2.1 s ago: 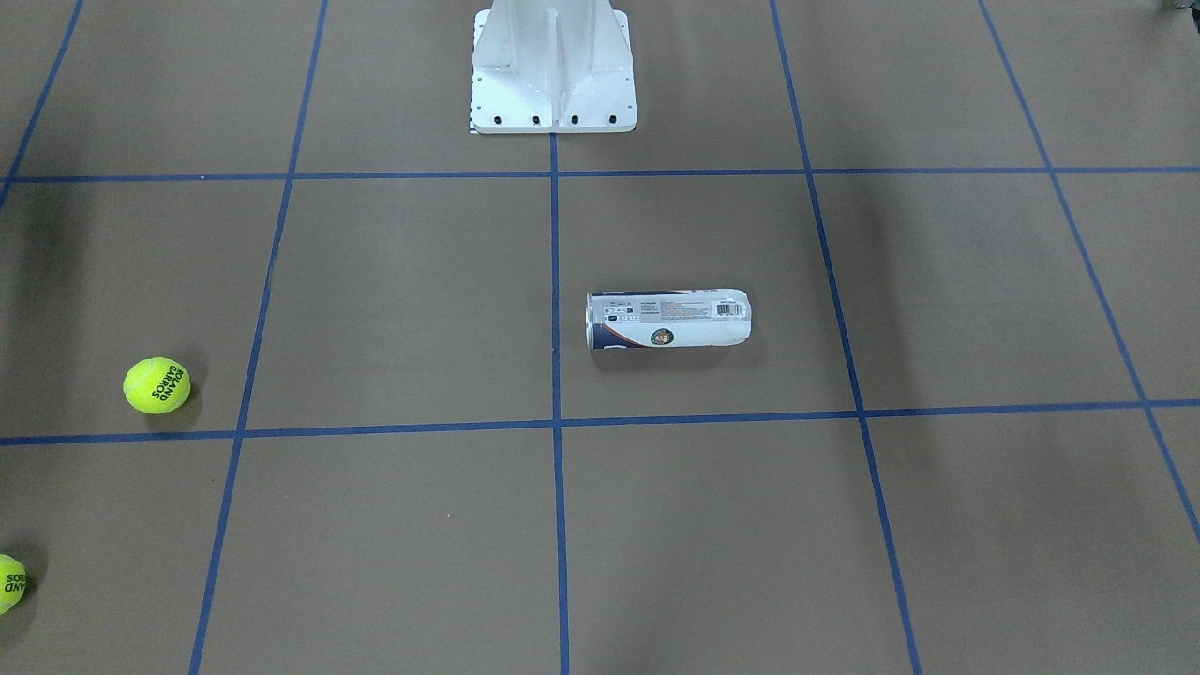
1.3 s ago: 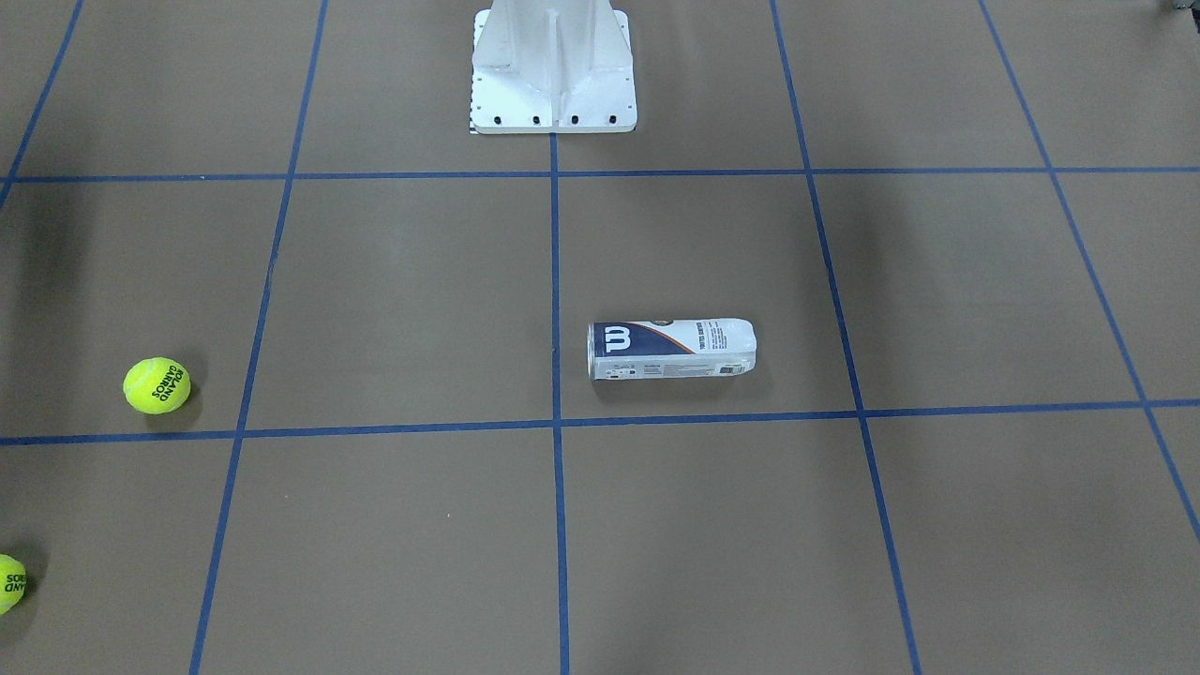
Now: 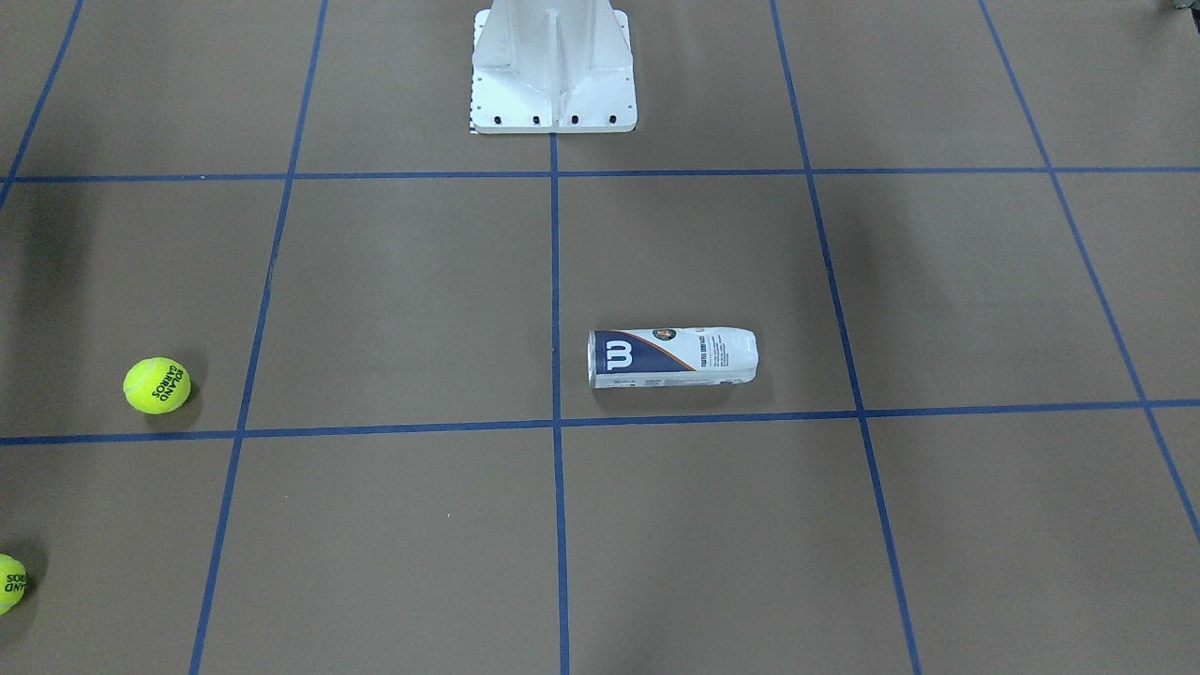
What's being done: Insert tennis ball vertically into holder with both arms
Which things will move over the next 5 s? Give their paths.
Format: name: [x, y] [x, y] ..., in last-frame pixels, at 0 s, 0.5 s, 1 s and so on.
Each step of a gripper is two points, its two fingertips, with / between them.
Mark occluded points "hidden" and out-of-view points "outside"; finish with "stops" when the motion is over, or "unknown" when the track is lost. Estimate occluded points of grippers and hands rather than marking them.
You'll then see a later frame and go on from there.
robot's left gripper: outside outside/[1192, 334] [1029, 431]/[942, 352] [796, 401]/[756, 324] [656, 367]/[643, 304] [622, 364]/[616, 306] [612, 367]/[608, 312] [608, 373]/[604, 319] [606, 385]/[601, 331] stops

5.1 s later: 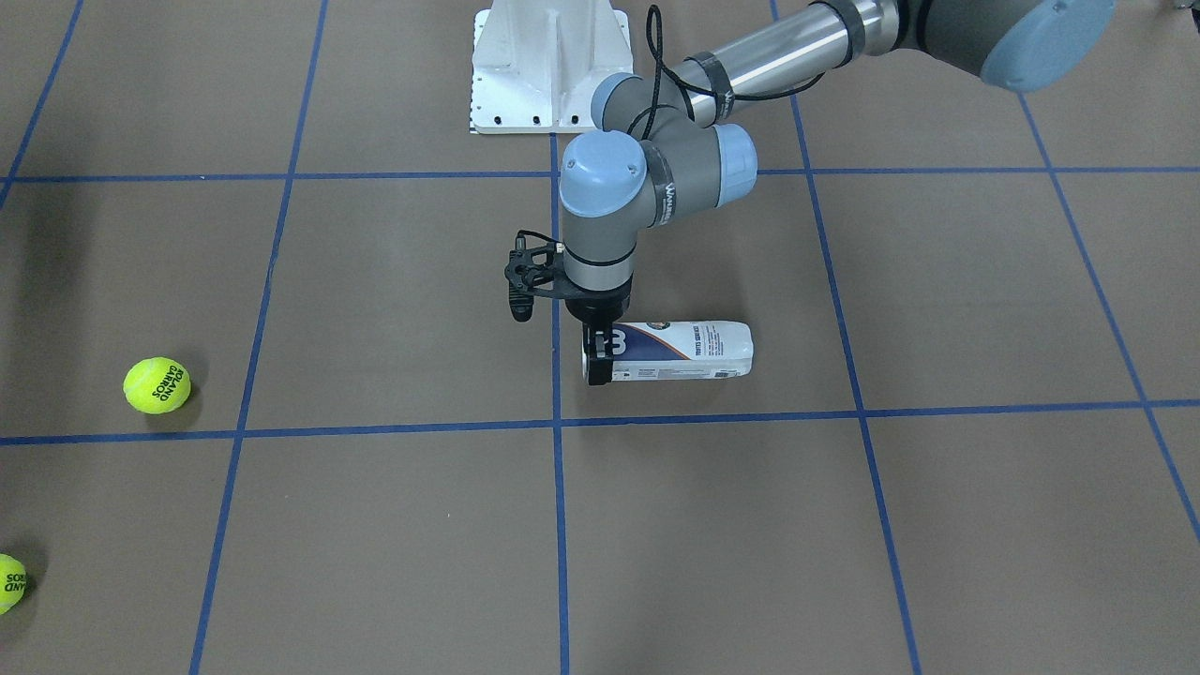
tennis ball can: [668, 351] [608, 318] [549, 286] [506, 266] [523, 292] [540, 319] [541, 318] [543, 317] [543, 316] stops
robot's left gripper: [598, 383]/[596, 339] [553, 362]/[549, 317] [474, 308]/[460, 258] [454, 264]/[429, 205] [513, 305]/[478, 243] [541, 327]/[507, 268] [545, 339]/[512, 282] [547, 336]/[512, 275] [558, 339]/[521, 273] [546, 328]/[511, 263] [541, 323]/[507, 259]

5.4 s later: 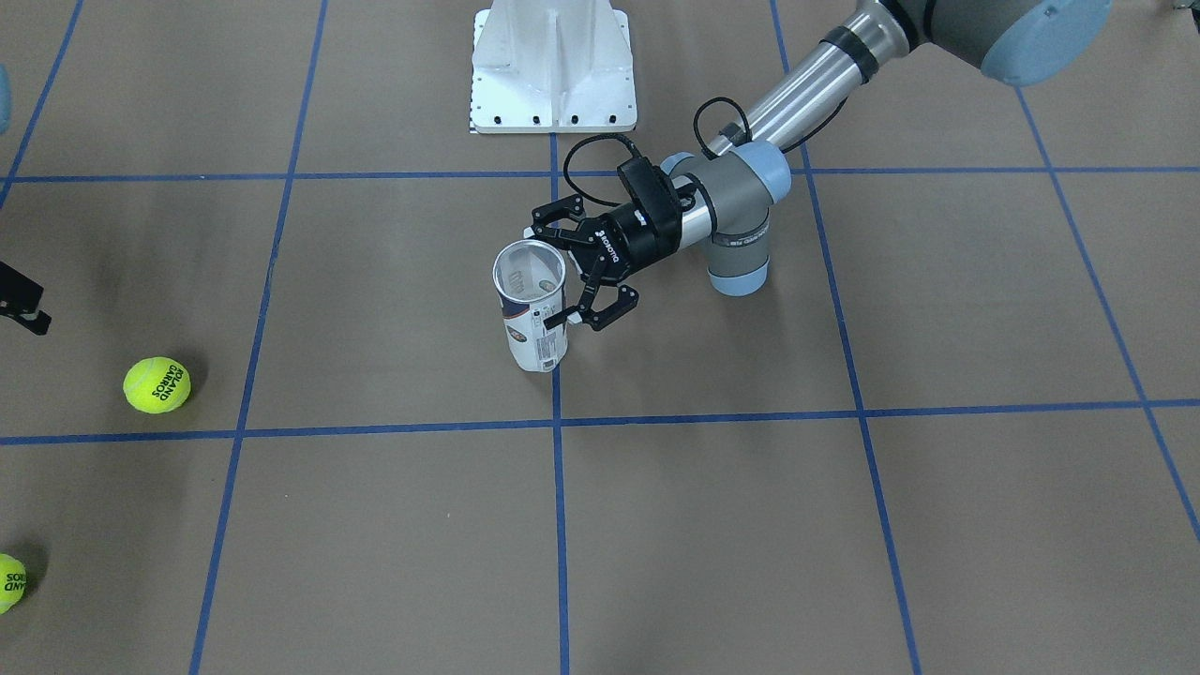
yellow tennis ball: [158, 384] [158, 384] [158, 384] [162, 382] [176, 374] [257, 331] [339, 288] [419, 247] [469, 245] [515, 251] [524, 323]
robot's right gripper: [40, 328]/outside [166, 361]/[86, 360] [196, 379]/[117, 377] [190, 389]/[132, 387] [205, 376]/[148, 377] [264, 333]/[209, 336] [375, 273]/[317, 272] [488, 251]/[427, 246] [539, 257]/[479, 250] [551, 254]/[490, 247] [568, 245]/[485, 237]

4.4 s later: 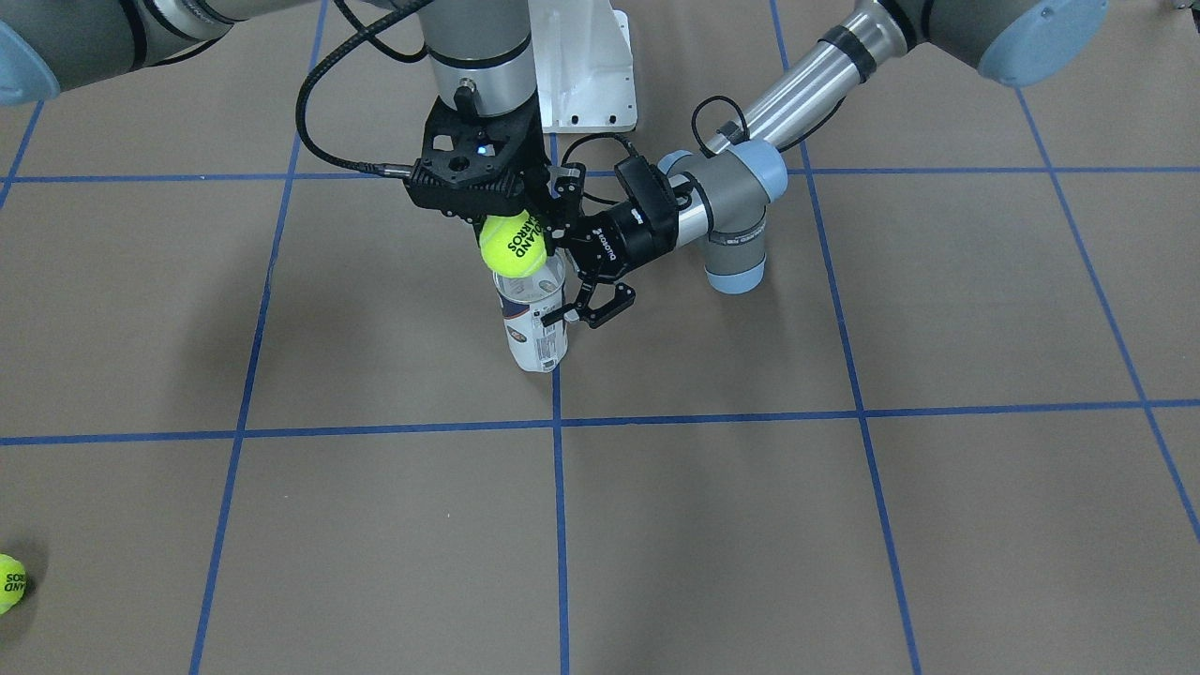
yellow tennis ball: [514, 244] [523, 315] [527, 343] stops
yellow tennis ball: [0, 583] [0, 583] [0, 583] [0, 583] [0, 583] [0, 583] [0, 583] [0, 583] [20, 572] [62, 548] [103, 525]
robot's right gripper: [550, 254]/[490, 248] [568, 246]/[485, 238] [551, 254]/[466, 248] [402, 327]/[307, 329] [169, 483]/[65, 499] [15, 580]/outside [16, 592]/outside [43, 577]/outside [27, 582]/outside [65, 592]/outside [158, 517]/[93, 524]

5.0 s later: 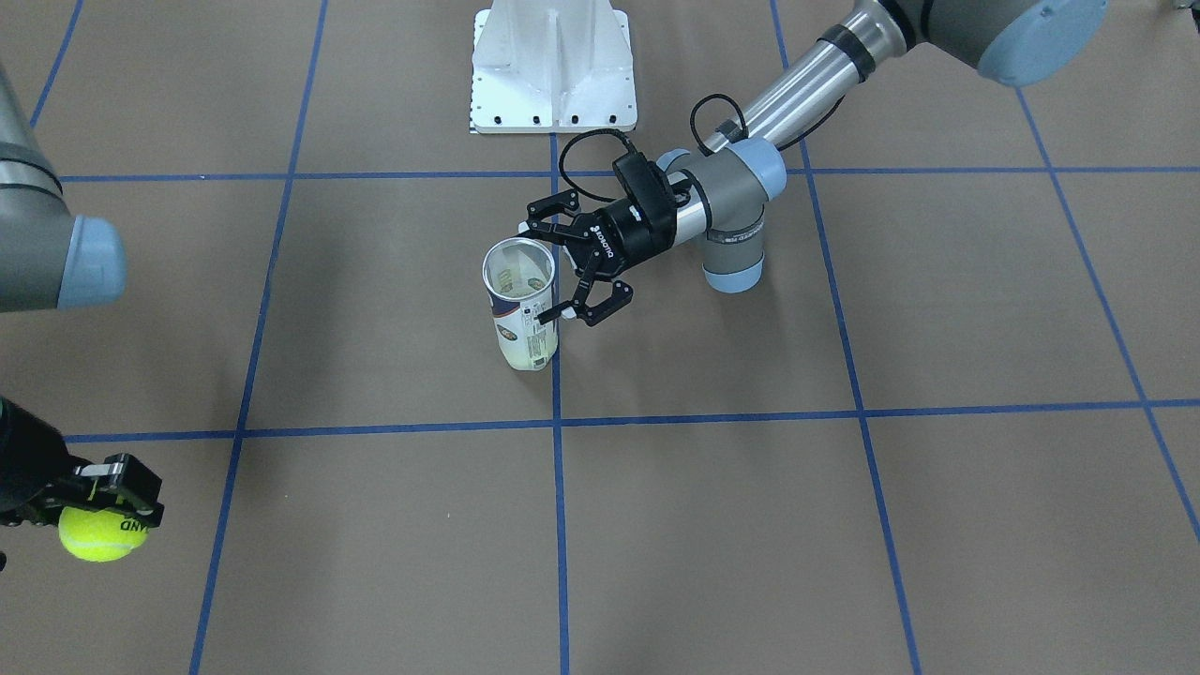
yellow tennis ball: [103, 525] [255, 408] [407, 291] [495, 252] [519, 290] [523, 299] stops
robot's left gripper: [535, 318]/[502, 254] [535, 318]/[502, 254] [535, 318]/[501, 254] [535, 318]/[501, 254] [535, 318]/[501, 254] [534, 318]/[500, 253] [531, 312]/[497, 246] [520, 285]/[486, 216] [582, 311]/[540, 240] [740, 383]/[679, 316] [972, 459]/[890, 394]
robot's right gripper: [160, 516]/[95, 523] [341, 345]/[280, 345] [493, 257]/[434, 252] [531, 244]/[472, 240] [550, 236]/[469, 232] [549, 237]/[464, 233] [418, 297]/[326, 299] [207, 369]/[104, 381] outside outside outside

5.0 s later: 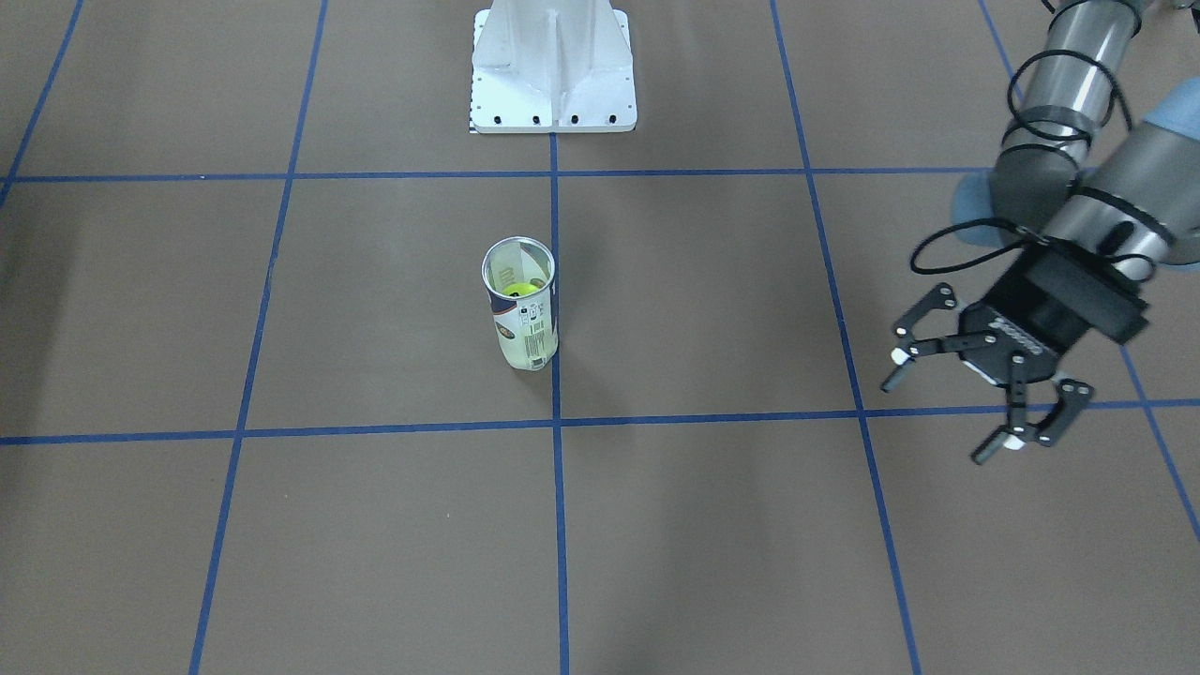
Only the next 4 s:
robot's left gripper: [975, 460]/[893, 394] outside/[1197, 393] outside outside outside outside outside outside outside

